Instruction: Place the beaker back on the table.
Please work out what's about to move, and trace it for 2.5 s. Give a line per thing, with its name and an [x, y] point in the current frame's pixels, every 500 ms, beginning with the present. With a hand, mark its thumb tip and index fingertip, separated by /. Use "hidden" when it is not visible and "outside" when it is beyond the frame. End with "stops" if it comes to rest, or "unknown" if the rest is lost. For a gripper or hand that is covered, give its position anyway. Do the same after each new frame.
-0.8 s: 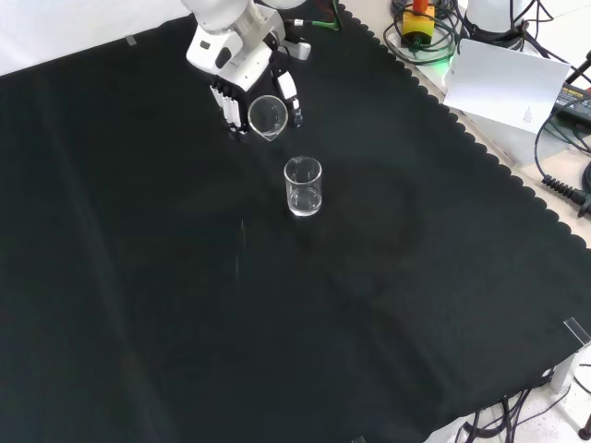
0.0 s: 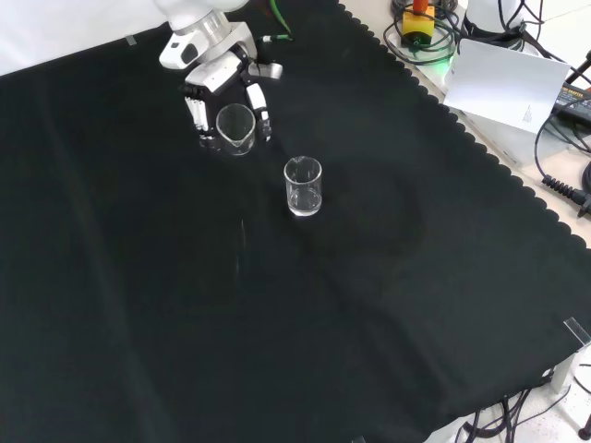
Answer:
clear glass beaker: [236, 129] [219, 147] [216, 167] [214, 171] [212, 175] [210, 178]
five-fingered robot hand: [268, 138]/[215, 142] [249, 156]/[198, 159] [247, 174]/[196, 178] [246, 176]/[194, 181] [241, 180]/[192, 183] [237, 183]/[191, 186]

